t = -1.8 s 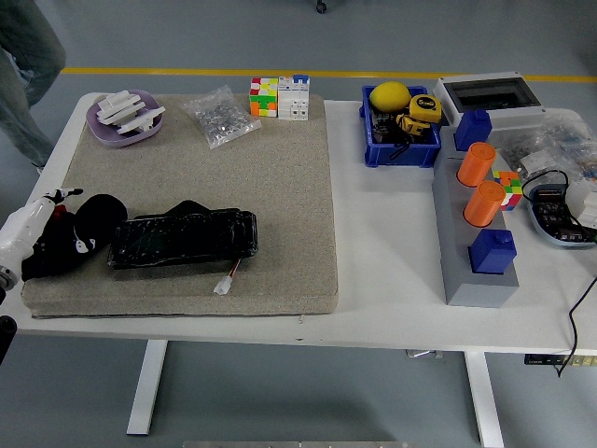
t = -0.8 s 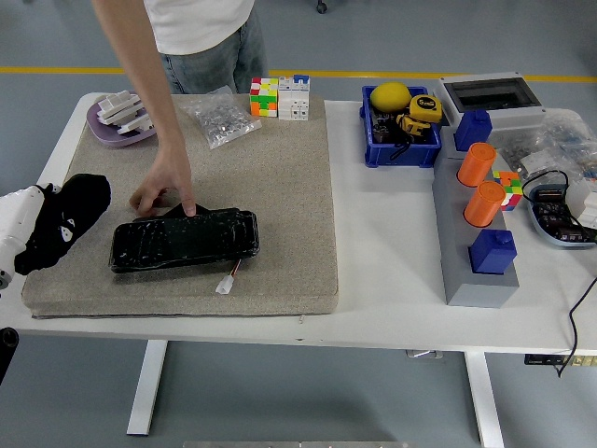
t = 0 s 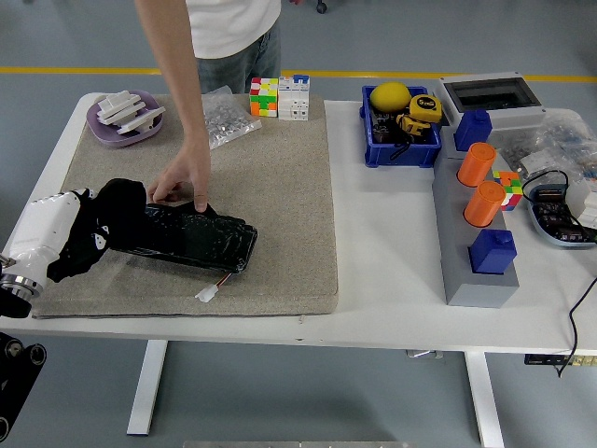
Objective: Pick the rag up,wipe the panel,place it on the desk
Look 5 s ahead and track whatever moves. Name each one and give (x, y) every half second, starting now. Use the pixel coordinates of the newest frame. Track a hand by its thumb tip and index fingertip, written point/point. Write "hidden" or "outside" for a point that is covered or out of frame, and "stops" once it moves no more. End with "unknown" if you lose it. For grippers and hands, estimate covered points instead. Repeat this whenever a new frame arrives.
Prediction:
black rag: (98, 228) (139, 231) (189, 245) (220, 257) (201, 249) (155, 239) (116, 233) (97, 231) (105, 232) (150, 239) (193, 252)
white and black robot hand: (118, 230)/(112, 201) (157, 235)/(152, 205) (211, 257)/(215, 222) (240, 268)/(247, 235) (222, 259)/(227, 226) (175, 247)/(173, 216) (136, 239)/(130, 208) (115, 235)/(106, 206) (126, 236)/(118, 206) (170, 246)/(168, 214) (214, 262)/(216, 230)
human hand: (201, 210)/(157, 202) (202, 210)/(164, 198) (209, 211)/(176, 206) stops

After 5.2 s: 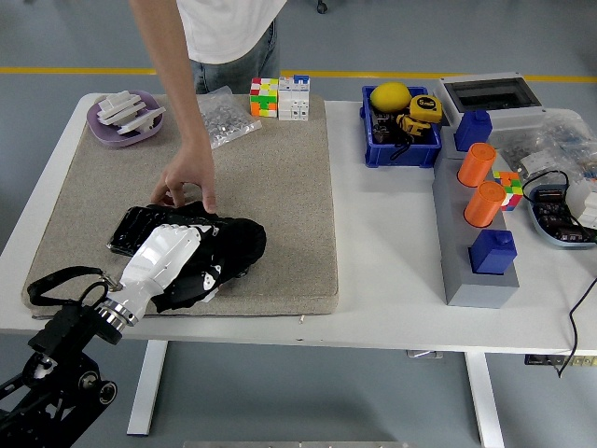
black rag: (209, 259) (215, 259) (183, 247) (137, 235) (108, 232) (104, 230) (132, 232) (188, 246) (219, 259) (205, 254) (152, 238)
white and black robot hand: (230, 270)/(233, 237) (236, 269)/(239, 236) (205, 257)/(203, 223) (157, 242)/(151, 211) (129, 236)/(119, 206) (123, 233)/(114, 204) (152, 237)/(147, 206) (211, 256)/(213, 222) (240, 270)/(244, 237) (226, 263)/(229, 230) (172, 244)/(167, 213)

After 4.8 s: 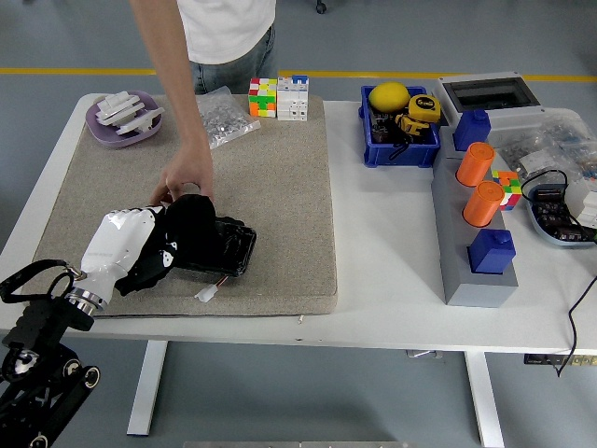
black rag: (168, 241) (129, 233) (97, 230) (118, 229) (180, 245) (216, 256) (206, 255) (170, 243) (140, 236) (108, 231) (73, 233)
white and black robot hand: (188, 248)/(184, 217) (148, 238)/(141, 207) (117, 232)/(106, 203) (137, 232)/(129, 202) (201, 254)/(201, 220) (236, 267)/(241, 232) (227, 264)/(229, 230) (190, 251)/(187, 219) (159, 242)/(153, 211) (126, 234)/(116, 205) (92, 237)/(81, 205)

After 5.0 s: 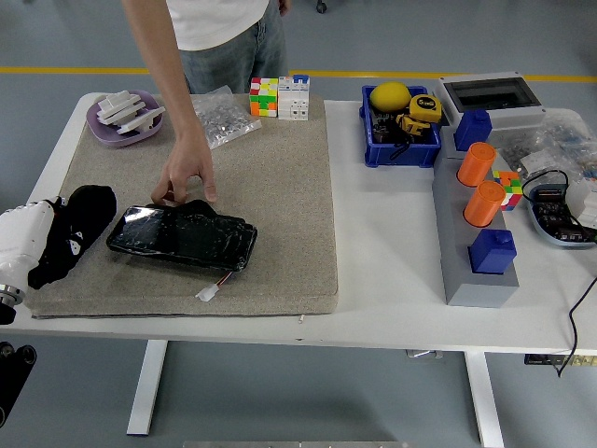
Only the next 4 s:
black rag: (73, 233) (72, 242) (68, 248) (62, 249) stops
white and black robot hand: (92, 237)/(81, 205) (95, 248)/(84, 214) (96, 249)/(79, 207) (84, 225)/(61, 178) (81, 191)/(66, 165) (84, 188)/(70, 166) (80, 188)/(63, 165) stops
human hand: (212, 201)/(180, 202) (198, 103)/(181, 112) (189, 45)/(181, 58) outside outside outside outside outside outside

